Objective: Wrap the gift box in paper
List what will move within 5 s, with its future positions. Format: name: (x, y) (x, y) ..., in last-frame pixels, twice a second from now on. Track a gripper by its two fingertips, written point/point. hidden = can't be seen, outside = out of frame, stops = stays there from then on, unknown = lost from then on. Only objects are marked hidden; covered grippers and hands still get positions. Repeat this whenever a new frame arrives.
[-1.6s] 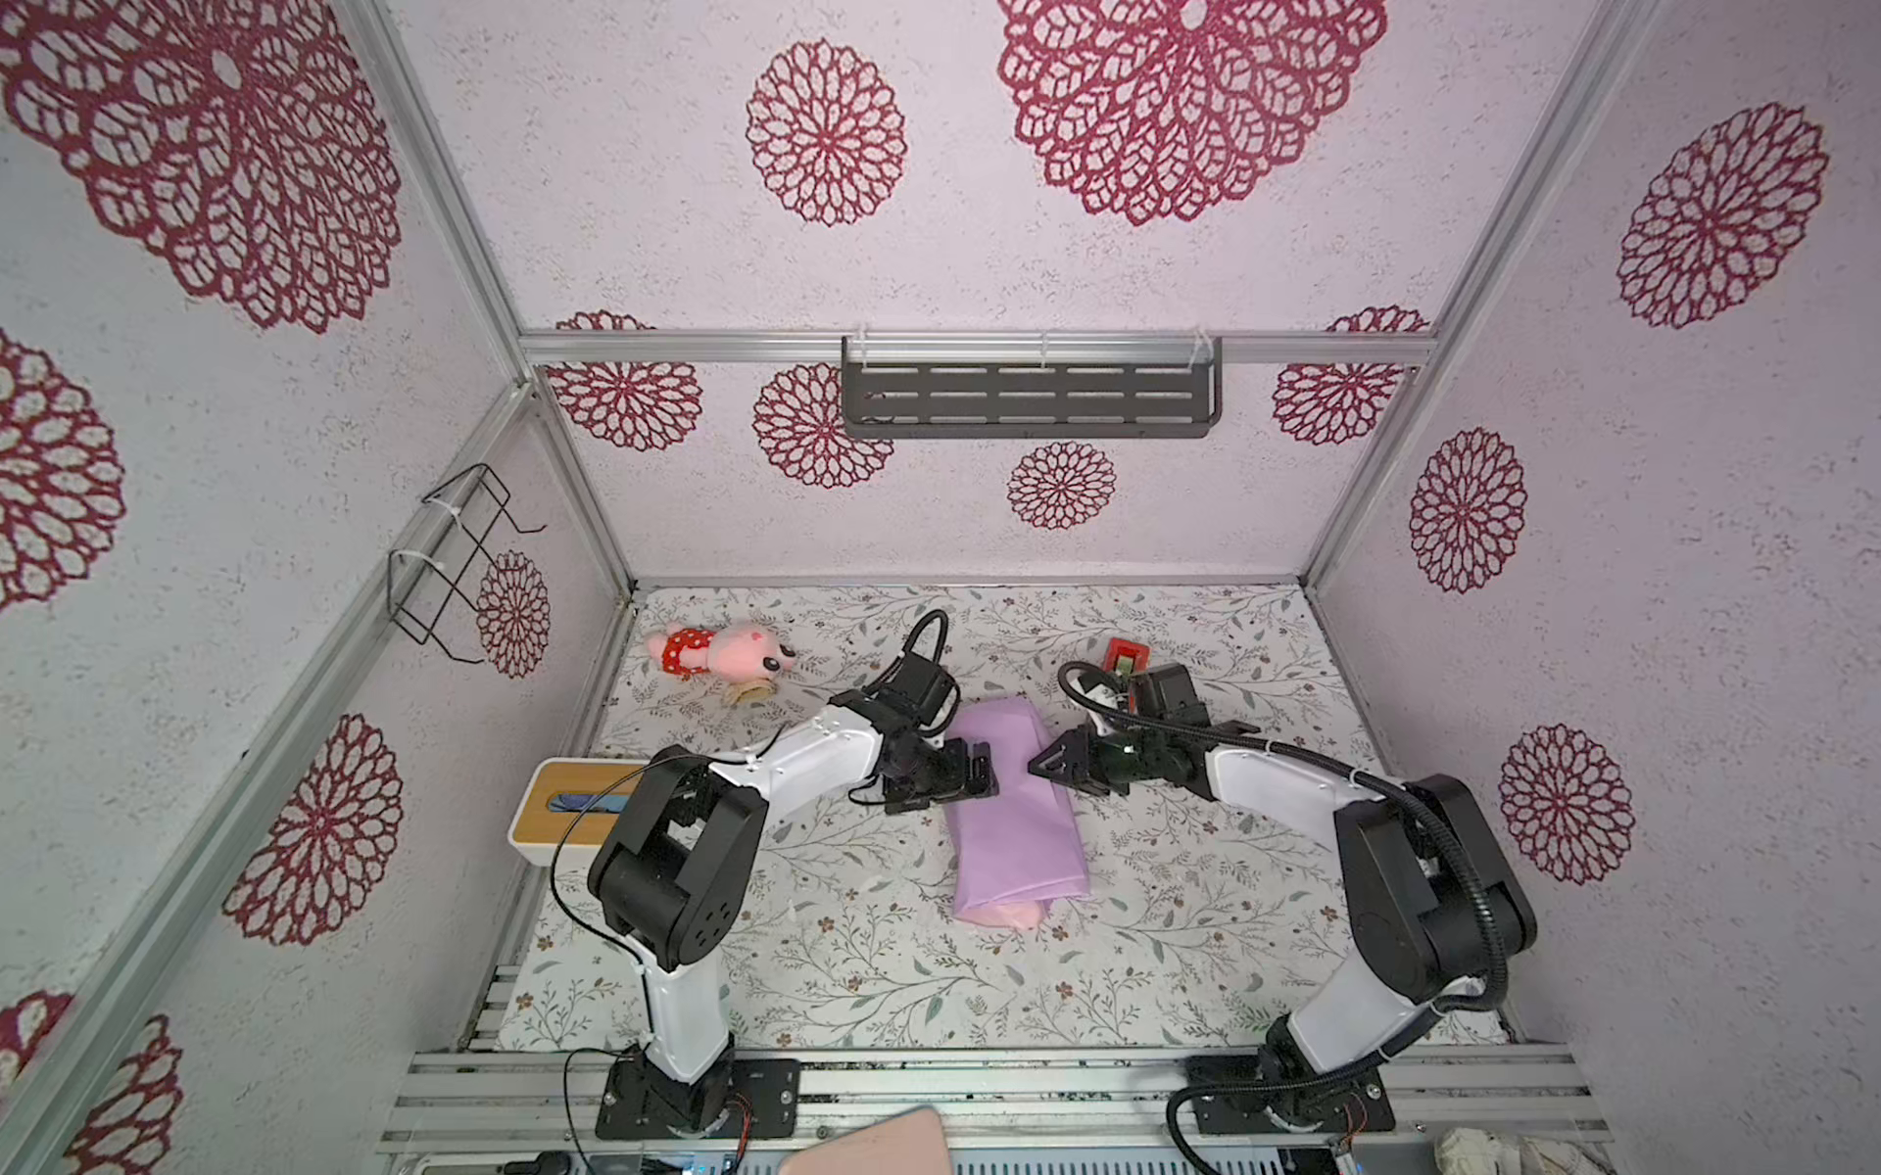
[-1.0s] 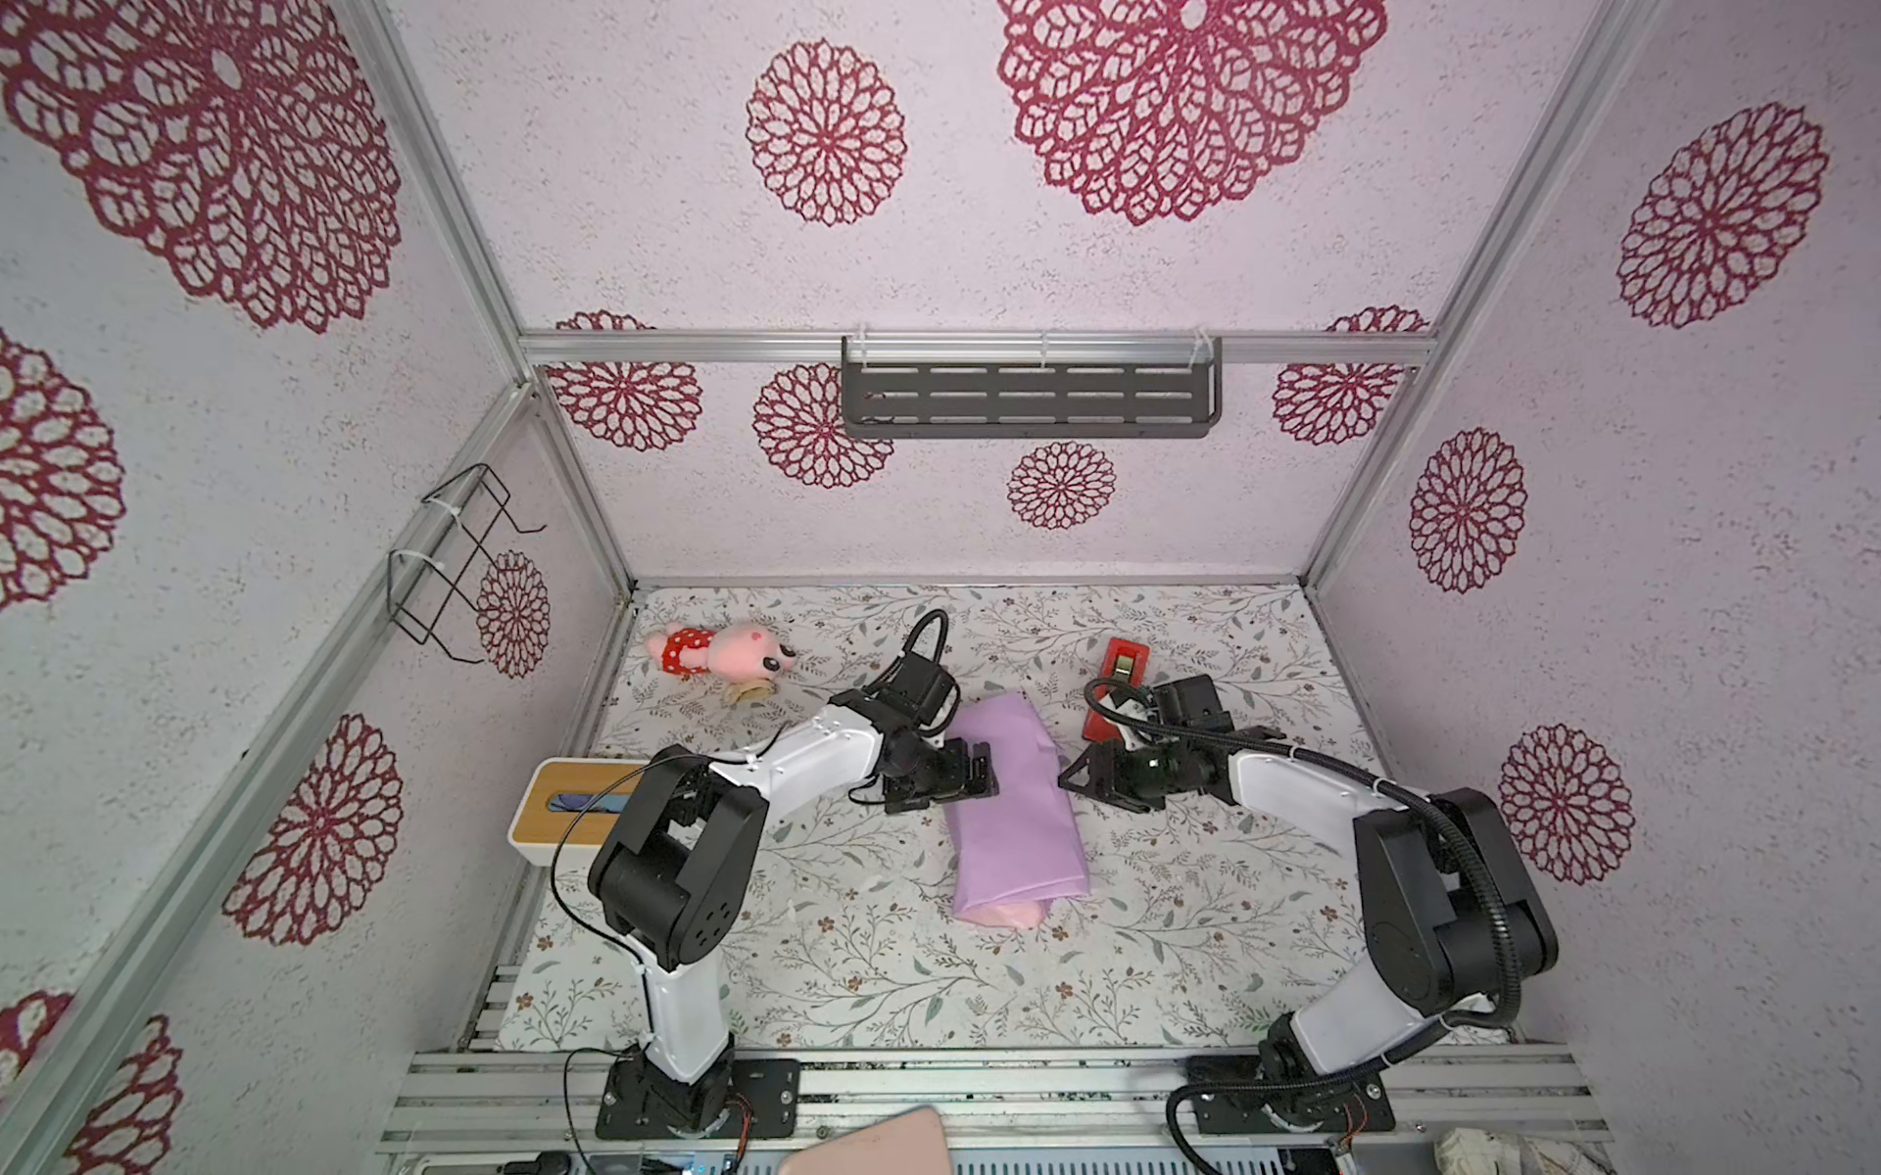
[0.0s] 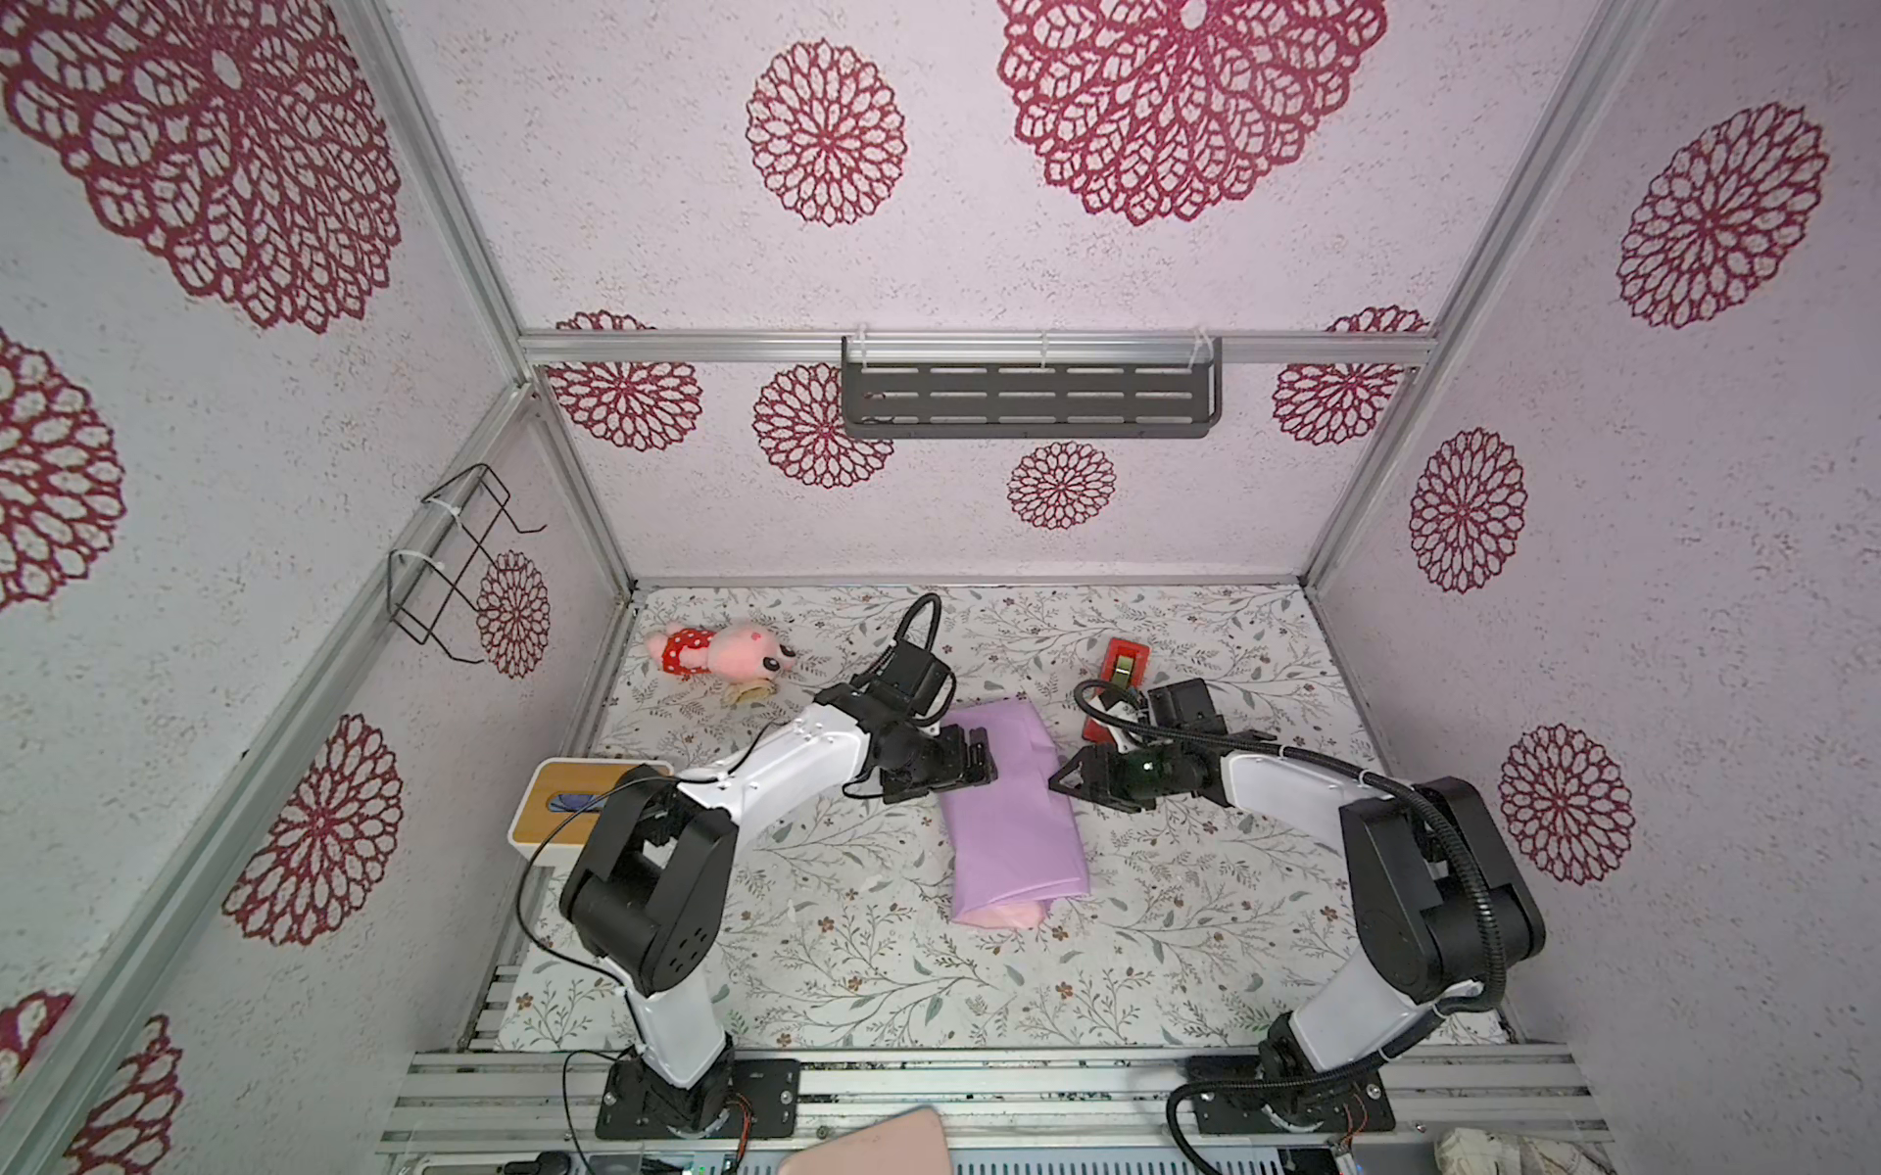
purple and pink wrapping paper: (1011, 814) (1009, 813) (1007, 811) (1000, 812) (988, 815) (974, 819) (961, 822) (966, 821) (972, 820) (998, 814) (1003, 814)
robot's left gripper: (930, 788)/(995, 774) (936, 790)/(1002, 775) (889, 841)/(955, 823) (922, 779)/(989, 760) (883, 809)/(949, 786) (845, 822)/(905, 790) (847, 825)/(905, 792) (836, 826)/(880, 800) (850, 820)/(860, 815) (943, 780)/(944, 780) (970, 789)/(971, 789)

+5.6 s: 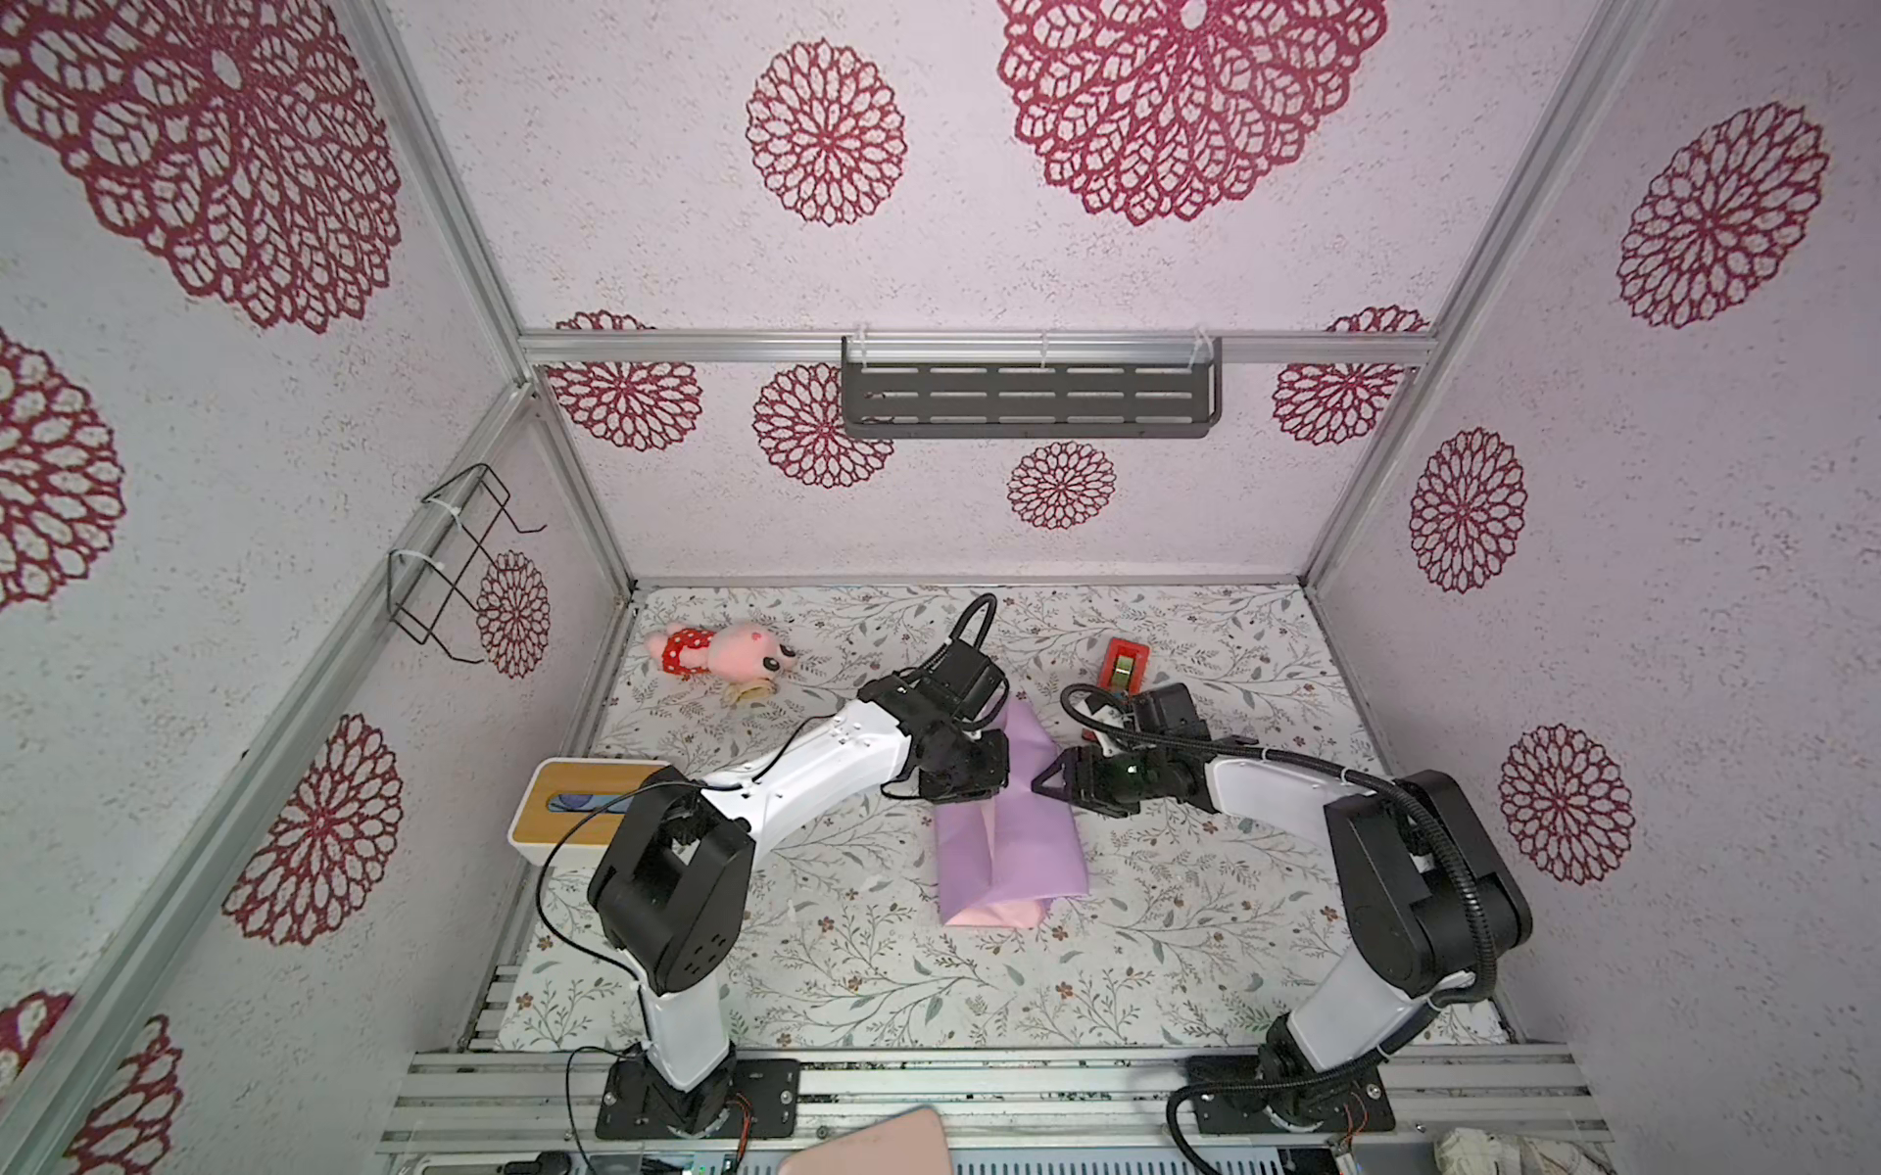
robot's left gripper: (997, 790)/(998, 790) (1014, 785)/(1015, 785) (1029, 787)/(1031, 786) (1035, 791)/(1036, 790) (1031, 793)/(1032, 792) (1028, 793)/(1032, 790) (1025, 792)/(1037, 784) (1021, 791)/(1053, 772) (1019, 787)/(1061, 764) (1016, 782)/(1062, 758) (938, 780)/(991, 752)
robot's right gripper: (1033, 788)/(1062, 798) (1032, 788)/(1060, 799) (1032, 787)/(1059, 799) (1033, 785)/(1059, 797) (1033, 785)/(1059, 797) (1033, 785)/(1059, 797) (1032, 781)/(1063, 794) (1083, 754)/(1122, 770) (1055, 785)/(1098, 800) (1052, 798)/(1089, 813) (1052, 798)/(1083, 810)

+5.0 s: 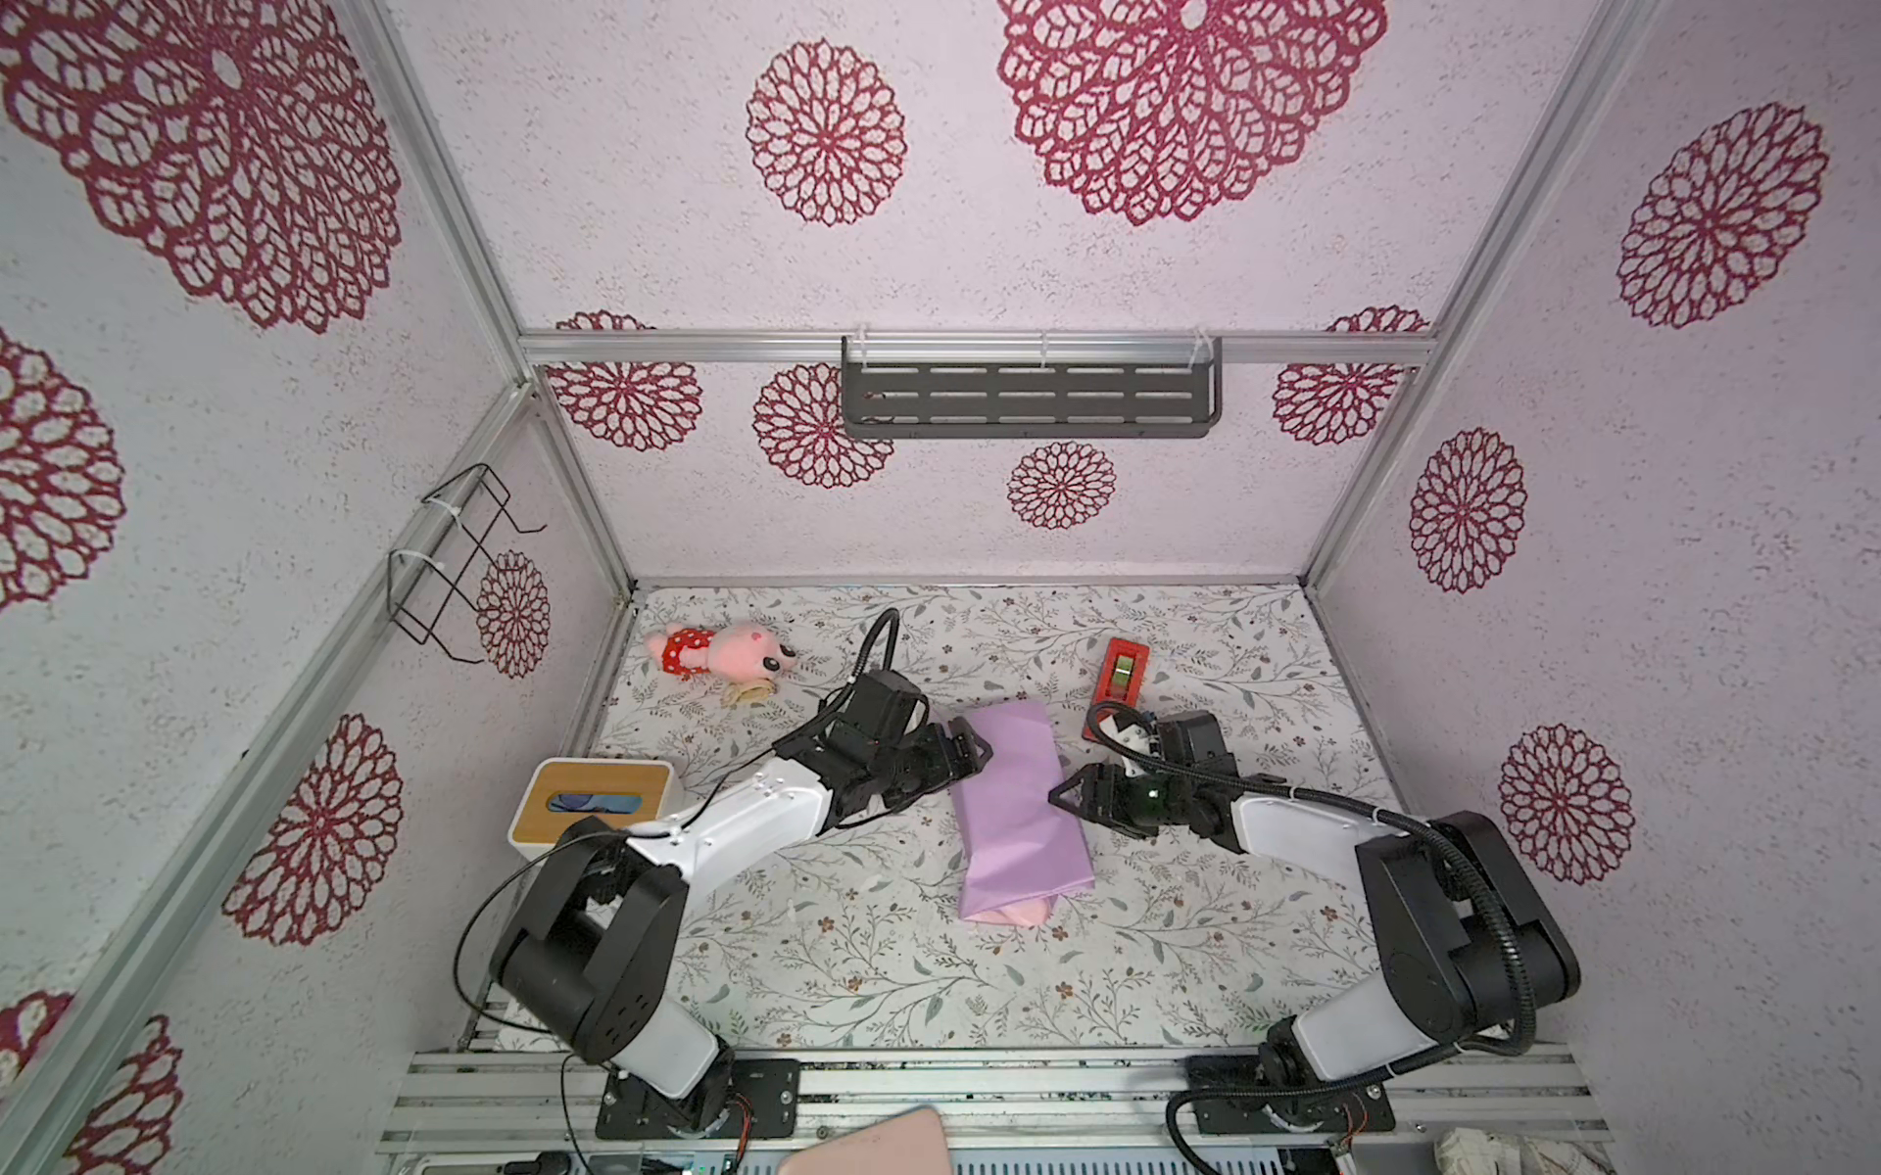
robot's left gripper: (938, 780)/(991, 752) (946, 814)/(996, 793) stops
robot's right gripper: (1052, 798)/(1083, 810) (1054, 792)/(1089, 806) (1036, 789)/(1066, 800) (1015, 810)/(1044, 820) (1034, 787)/(1065, 799) (1032, 774)/(1063, 783) (1036, 783)/(1066, 792) (1020, 772)/(1046, 779) (1053, 742)/(1083, 752) (1109, 663)/(1131, 678) (1102, 688)/(1122, 704)

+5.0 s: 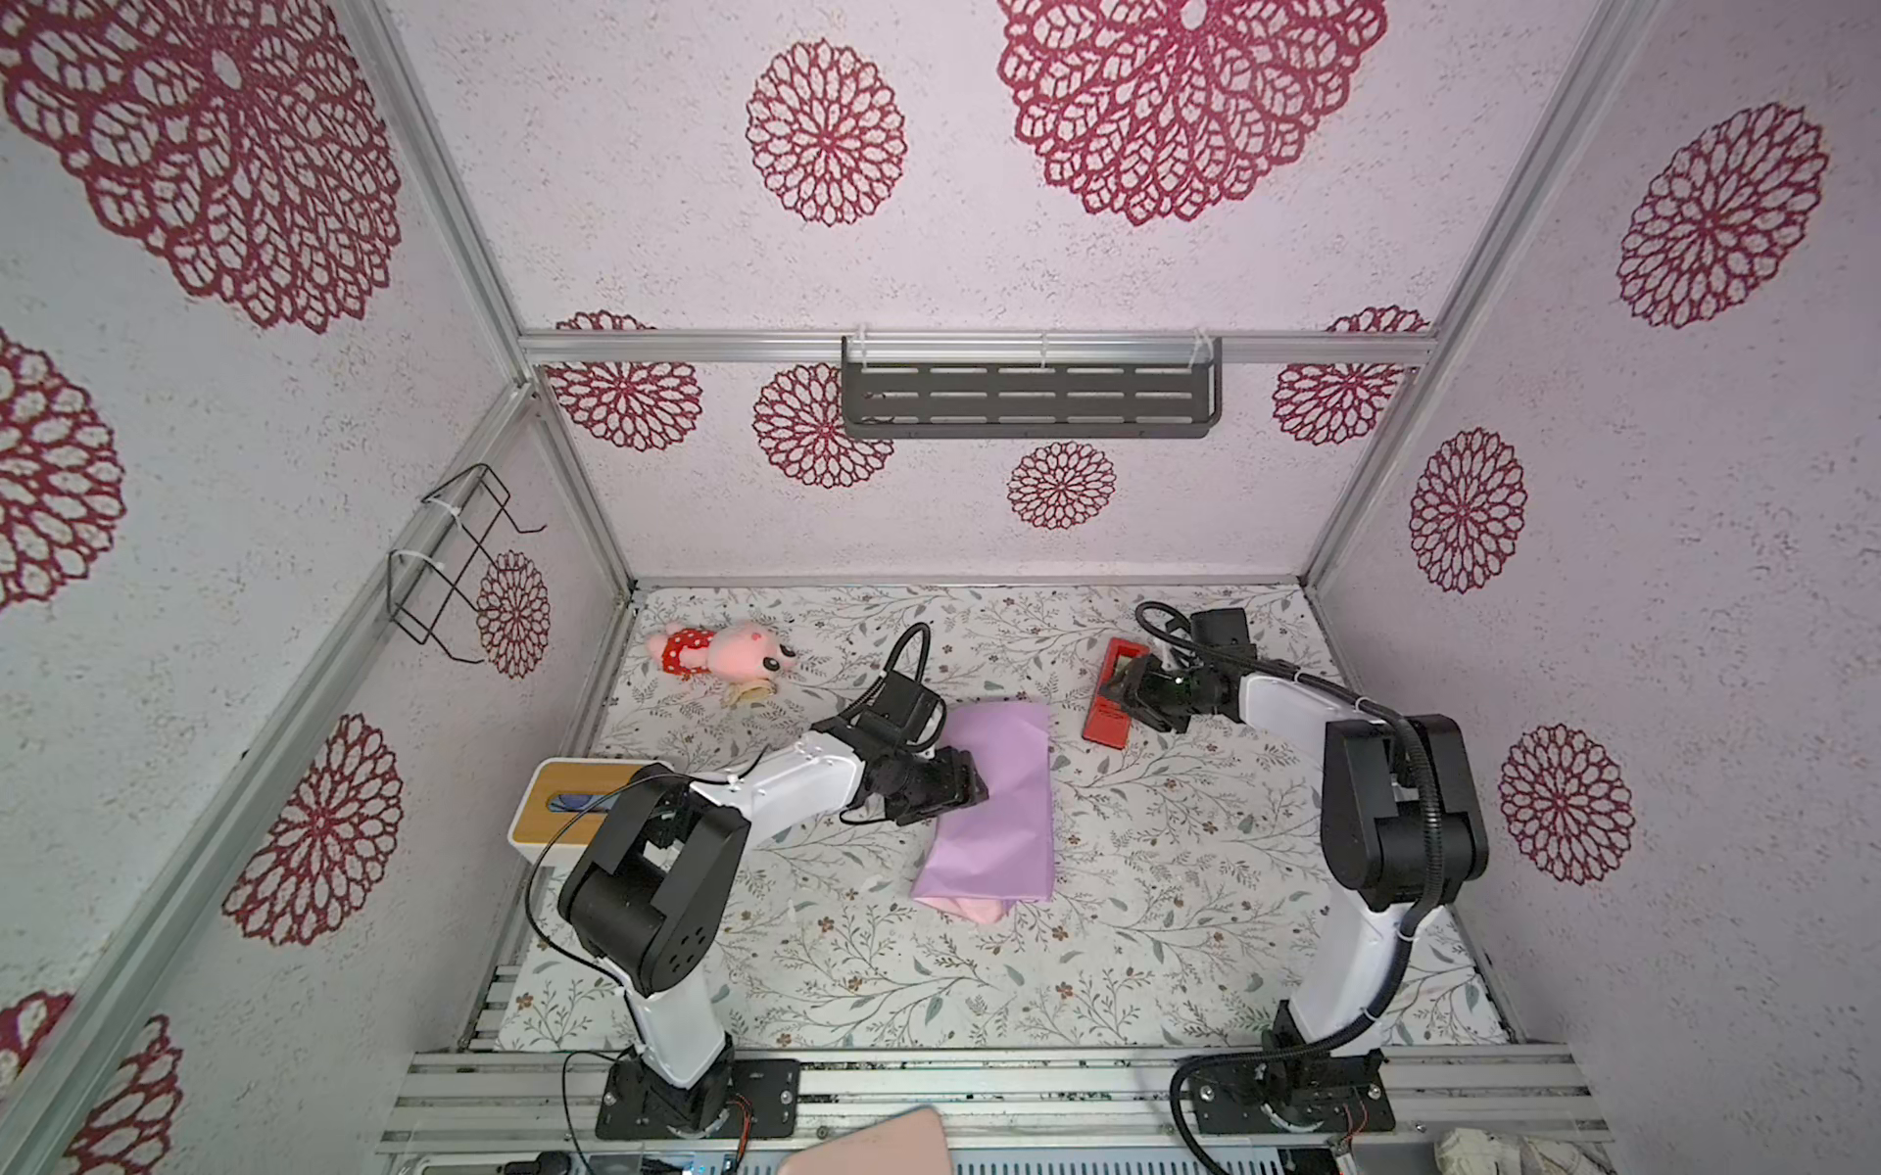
robot's right gripper: (1102, 688)/(1122, 704) (1105, 690)/(1117, 702) (1110, 693)/(1112, 696) (1108, 685)/(1109, 688) (1102, 699)/(1102, 702) (1097, 732)/(1097, 735) (1103, 737)/(1104, 739) (1117, 759)/(1118, 761) (1041, 769)/(1043, 770) stops

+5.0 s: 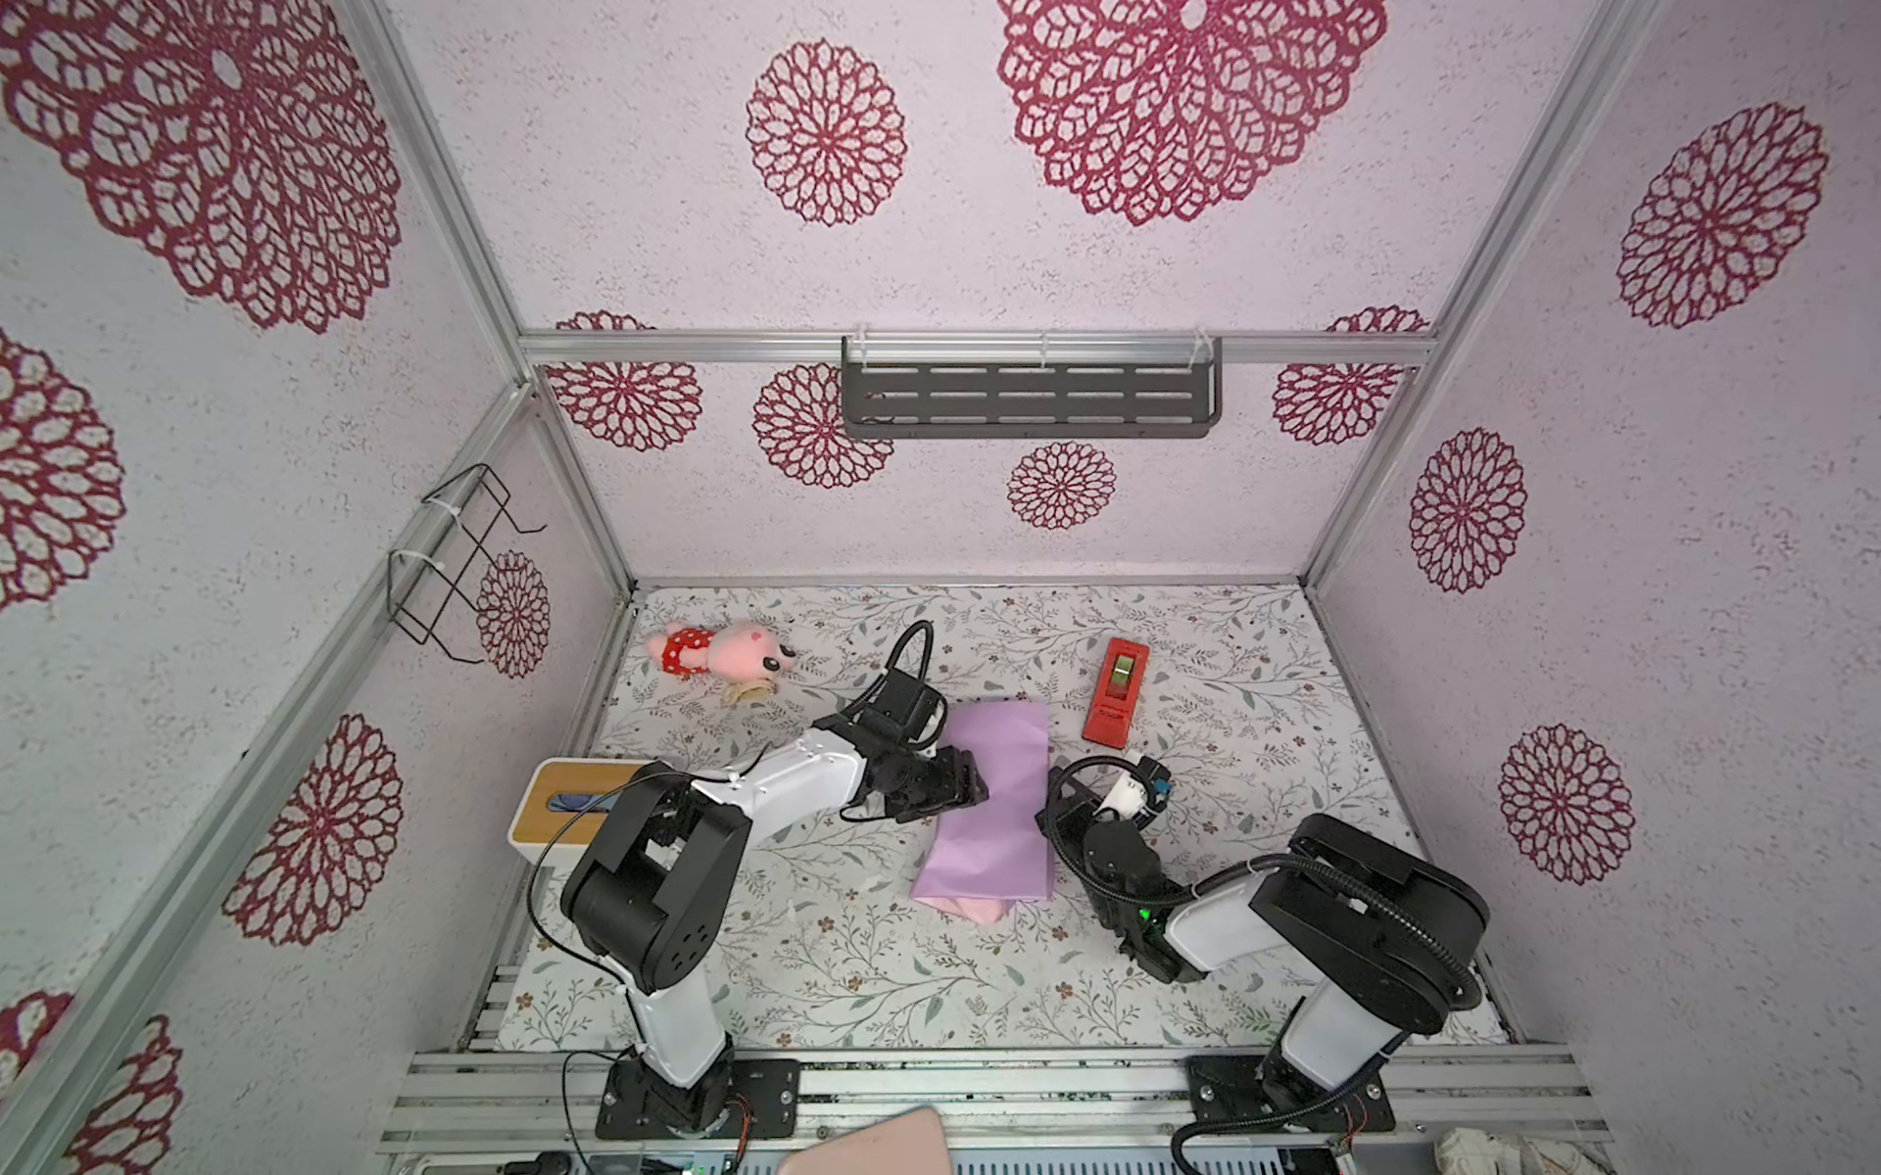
robot's left gripper: (941, 810)/(984, 800) (941, 810)/(984, 800) (941, 810)/(984, 800) (941, 810)/(984, 799) (941, 810)/(983, 799) (940, 810)/(983, 799) (940, 809)/(982, 798) (940, 809)/(982, 798) (930, 812)/(987, 796) (921, 804)/(967, 783) (920, 789)/(968, 764)
robot's right gripper: (1054, 770)/(1056, 771) (1049, 774)/(1051, 776) (1047, 779)/(1055, 785) (1038, 781)/(1060, 794) (1075, 748)/(1124, 770) (1016, 768)/(1056, 772) (1010, 786)/(1049, 790) (1001, 776)/(1046, 785) (1011, 757)/(1060, 777) (1002, 800)/(1052, 811) (988, 751)/(1042, 760)

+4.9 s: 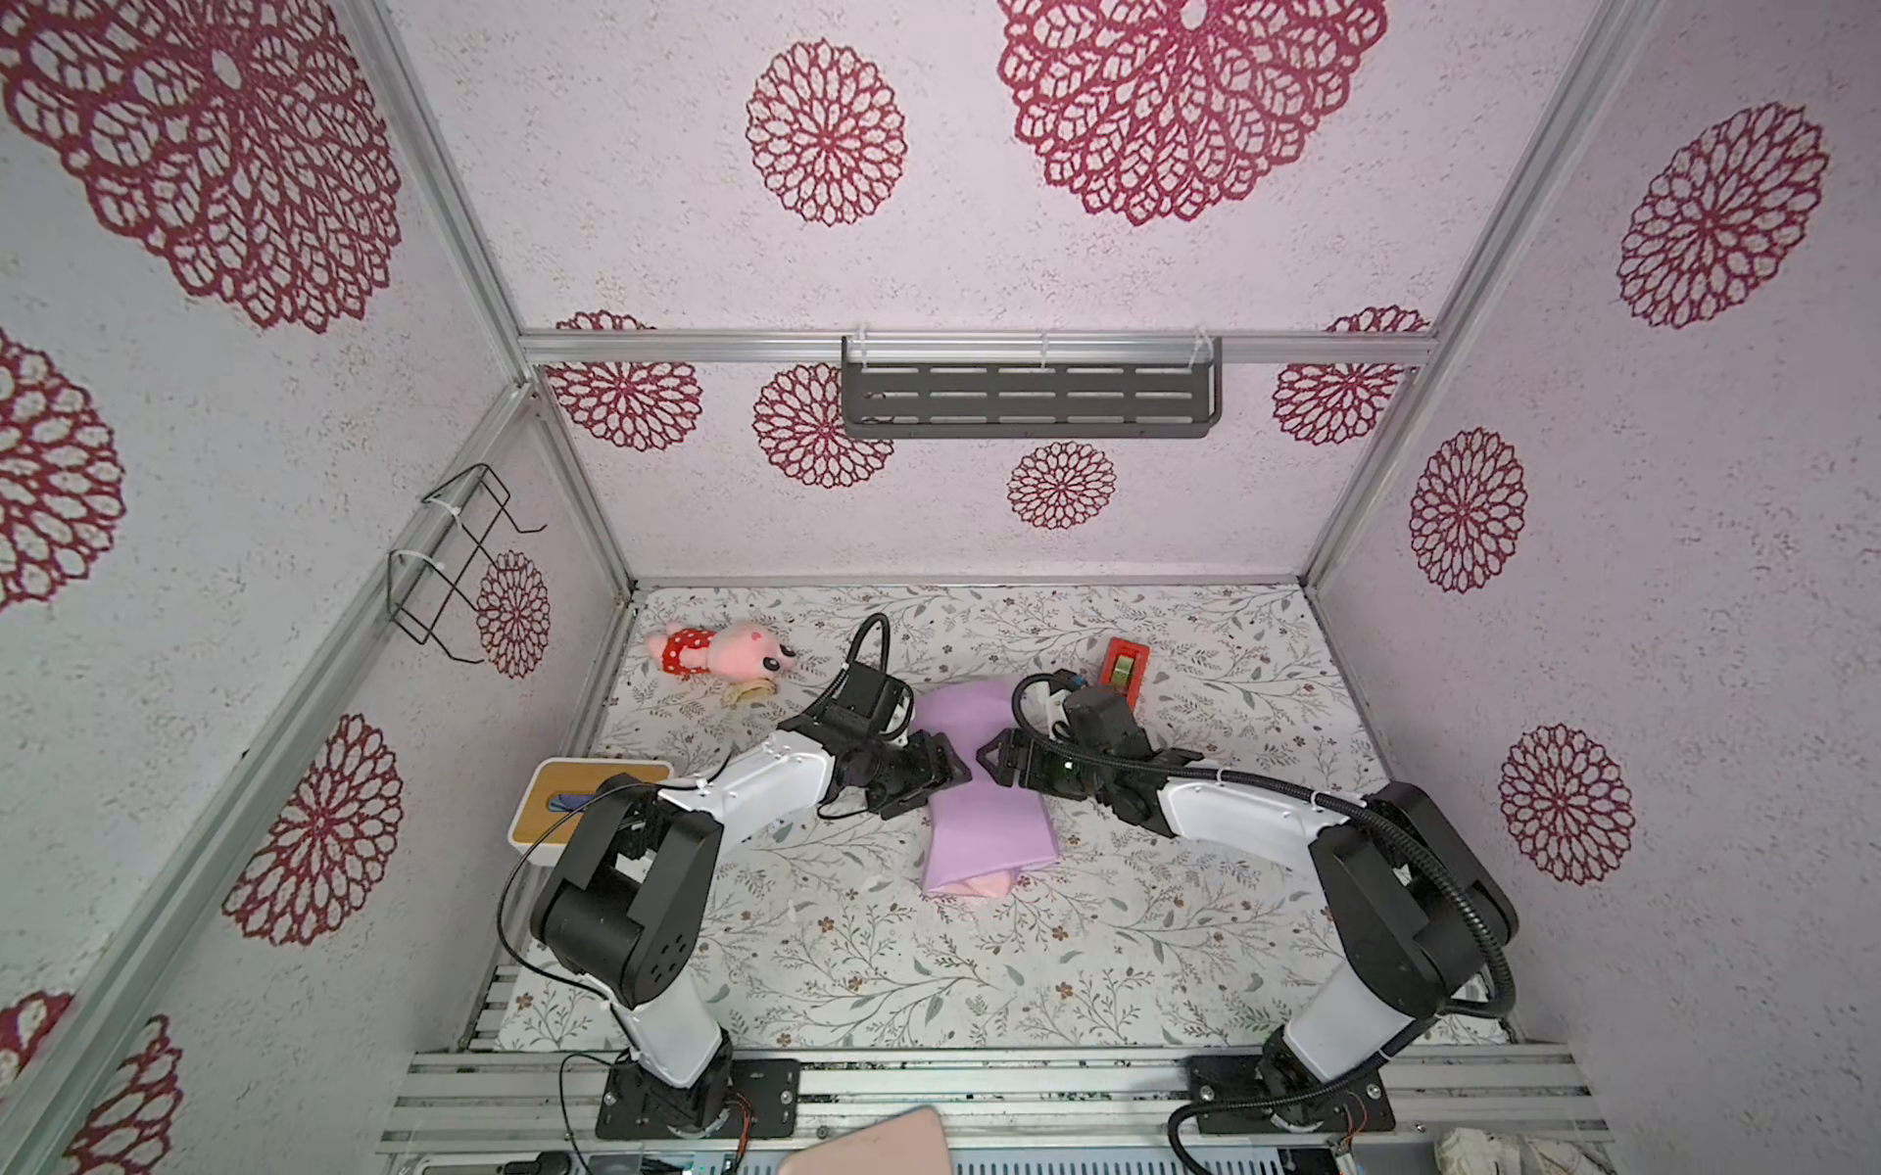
robot's left gripper: (929, 797)/(969, 775) (896, 769)/(953, 745) (970, 757)/(1016, 741) (973, 763)/(1018, 749) (970, 761)/(1013, 748) (969, 757)/(1017, 742) (900, 779)/(963, 767) (900, 868)/(948, 865) (911, 862)/(945, 862) stops
robot's right gripper: (980, 755)/(1029, 766) (1028, 881)/(1091, 860) (1007, 885)/(1075, 862) (1008, 863)/(1079, 847) (1049, 862)/(1122, 859) (1061, 864)/(1129, 857) (1029, 841)/(1091, 829) (1026, 855)/(1086, 843) (1020, 849)/(1079, 831) (1030, 841)/(1076, 823) (1027, 832)/(1049, 824)

